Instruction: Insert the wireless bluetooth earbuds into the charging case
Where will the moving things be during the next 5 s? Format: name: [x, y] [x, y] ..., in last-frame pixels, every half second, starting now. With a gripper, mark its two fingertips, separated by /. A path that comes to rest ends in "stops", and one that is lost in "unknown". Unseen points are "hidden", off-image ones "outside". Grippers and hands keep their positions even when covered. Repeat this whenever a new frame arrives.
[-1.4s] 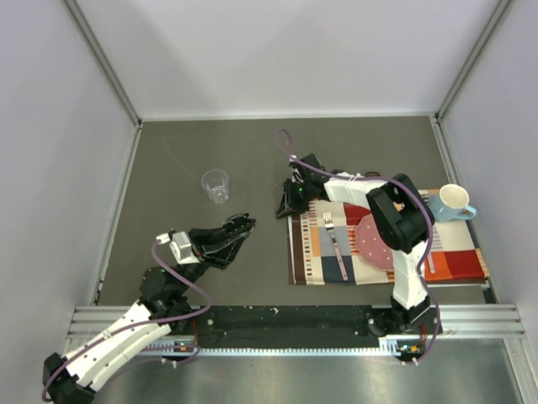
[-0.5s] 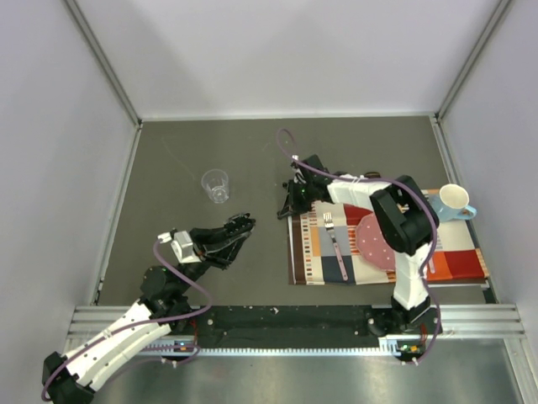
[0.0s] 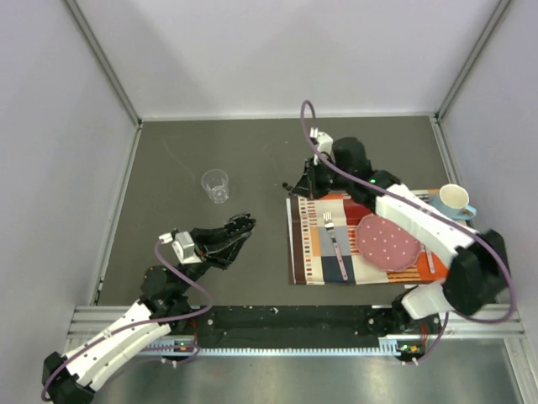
black charging case: [240, 222] [247, 226] [255, 229] [261, 232] [260, 232] [260, 233] [259, 232] [257, 230] [252, 227] [247, 224] [246, 224]
black earbud: [291, 193] [287, 208] [284, 223] [280, 234] [273, 234] [266, 233] [260, 232] [258, 230] [254, 227] [250, 224] [250, 224]
robot's left gripper: [245, 224]/[249, 231] [252, 227]/[256, 235] [262, 230]/[265, 239] [263, 232]/[267, 240] [265, 233]/[268, 241] [266, 234]/[269, 242] [266, 234]/[269, 242] [265, 231]/[268, 239] [258, 225]/[262, 233] [251, 224]/[255, 232] [249, 225]/[254, 233]
robot's right gripper: [293, 191]/[293, 191] [302, 201]/[302, 201] [292, 224]/[292, 224] [283, 232]/[283, 232] [277, 231]/[277, 231] [274, 232]/[274, 232] [273, 235]/[272, 231] [274, 237]/[271, 227] [289, 231]/[287, 211] [313, 145]/[334, 131] [287, 185]/[300, 190]

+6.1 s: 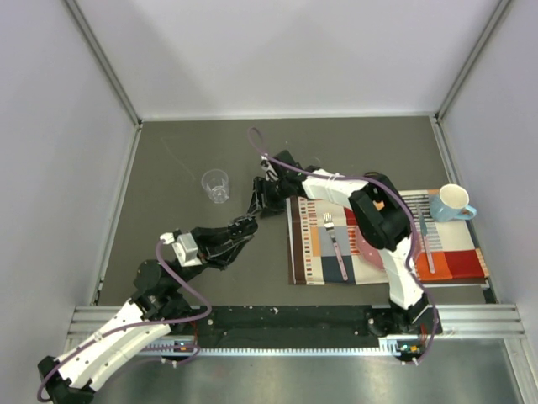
black charging case: [244, 225] [244, 225] [244, 225] [244, 225] [244, 225] [242, 224] [241, 224] [241, 223] [238, 215] [231, 206] [226, 201]
black earbud: [247, 225] [247, 225] [247, 225] [247, 225] [247, 225] [246, 224] [245, 224] [245, 223] [241, 214] [234, 204] [229, 199]
black earbud: hidden hidden hidden hidden [260, 229] [258, 230] [257, 228] [256, 228] [262, 217] [270, 207] [273, 201]
robot's left gripper: [247, 225]/[252, 233] [248, 225]/[252, 233] [248, 226]/[252, 233] [248, 226]/[252, 233] [248, 226]/[252, 233] [246, 225]/[250, 232] [245, 224]/[250, 232] [245, 224]/[250, 231] [241, 218]/[246, 225] [232, 205]/[239, 210] [227, 199]/[234, 204]
robot's right gripper: [248, 216]/[260, 217] [250, 220]/[257, 220] [254, 221]/[254, 221] [267, 236]/[267, 236] [268, 236]/[272, 237] [261, 229]/[266, 232] [257, 227]/[261, 229] [257, 228]/[259, 229] [261, 227]/[261, 227] [276, 206]/[276, 206] [278, 199]/[278, 199]

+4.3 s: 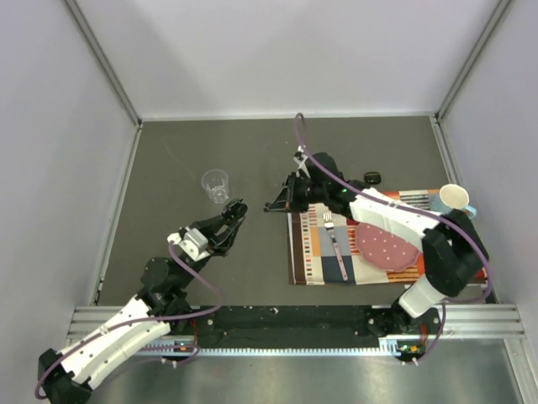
black charging case: [235, 210] [225, 201] [227, 200] [229, 201] stops
black earbud: [239, 208] [229, 199] [230, 198] [233, 198] [234, 199] [236, 199] [236, 199] [237, 199] [238, 200] [238, 199] hidden
black earbud: [266, 208] [274, 204] [269, 198] [254, 202] [242, 207] [238, 207] [235, 207] [234, 207] stops
robot's left gripper: [237, 209]/[243, 215] [227, 200]/[235, 205] [228, 199]/[235, 204] [230, 198]/[238, 203] stops
robot's right gripper: [271, 208]/[271, 208] [279, 205]/[279, 205] [275, 198]/[275, 198] [259, 208]/[259, 208] [245, 208]/[245, 208] [240, 210]/[240, 210] [238, 208]/[238, 208] [236, 208]/[236, 208] [239, 209]/[239, 209] [236, 206]/[245, 213] [234, 196]/[245, 204]

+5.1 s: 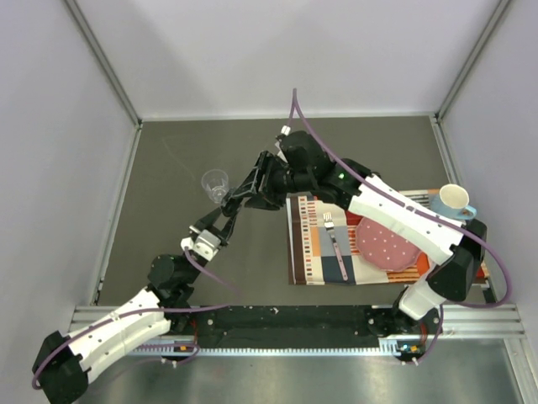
black charging case: [231, 202] [233, 207] [238, 215] [244, 218] [248, 217] [248, 217] [248, 217] [248, 217] [251, 220] [253, 224] [254, 226]
black earbud: hidden hidden [242, 215] [249, 218] [252, 218] [252, 218] [252, 218] [252, 218] hidden hidden hidden
black earbud: [230, 207] [231, 212] [235, 219] [241, 221] [245, 221] [245, 221] [245, 221] [245, 221] hidden hidden hidden
robot's left gripper: [233, 199]/[240, 204] [235, 203]/[242, 208] [241, 215]/[247, 222] [249, 218]/[253, 226] [252, 218]/[257, 225] [252, 217]/[257, 225] [252, 217]/[257, 225] [253, 218]/[257, 226] [257, 219]/[261, 227] [259, 222]/[262, 231] [260, 224]/[263, 233]
robot's right gripper: [234, 196]/[245, 204] [235, 197]/[246, 202] [242, 198]/[252, 197] [272, 205]/[277, 197] [275, 217]/[278, 205] [276, 222]/[280, 206] [272, 232]/[273, 221] [262, 234]/[263, 227] [251, 233]/[251, 225] [249, 234]/[249, 227] [246, 233]/[247, 227]

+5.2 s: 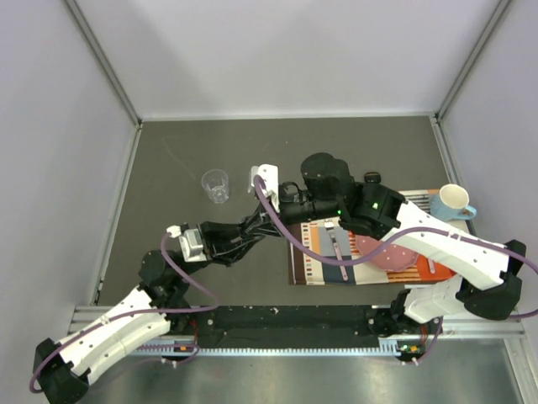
black charging case: [254, 226] [253, 225] [252, 222] [251, 221] [248, 218] [248, 218] [249, 220] [251, 222] [253, 219] [255, 215] [257, 220]
robot's left gripper: [260, 224]/[263, 233] [258, 223]/[262, 232] [258, 220]/[262, 228] [257, 218]/[261, 227] [255, 218]/[259, 227] [249, 216]/[253, 225] [247, 216]/[252, 225] [252, 220]/[256, 228] [261, 222]/[265, 231] [263, 225]/[266, 233] [258, 217]/[264, 220]
robot's right gripper: [246, 230]/[246, 227] [245, 227]/[245, 227] [244, 225]/[244, 225] [244, 230]/[245, 221] [246, 240]/[246, 220] [261, 240]/[264, 201] [269, 167]/[291, 151] [260, 178]/[281, 174] [250, 199]/[269, 188] [261, 218]/[279, 200] [295, 202]/[322, 201]

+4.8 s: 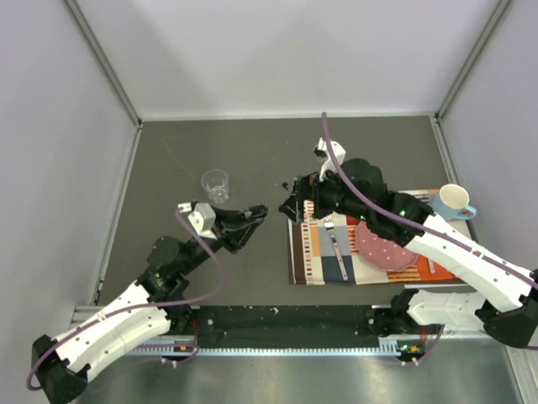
black charging case: [256, 212] [258, 229] [252, 235] [248, 237] stops
robot's left gripper: [258, 211]/[263, 217] [260, 233]/[266, 235] [252, 237]/[257, 236] [250, 241]/[255, 240] [246, 242]/[255, 239] [232, 242]/[254, 237] [205, 213]/[229, 211] [194, 214]/[218, 211] [190, 216]/[212, 212] stops
robot's right gripper: [281, 206]/[306, 196] [295, 206]/[321, 205] [294, 210]/[320, 210] [295, 211]/[321, 211] [310, 199]/[336, 200] [331, 192]/[358, 195] [357, 182]/[384, 194] [371, 163]/[388, 184] [371, 158]/[383, 180] [372, 164]/[380, 185] [372, 171]/[379, 190]

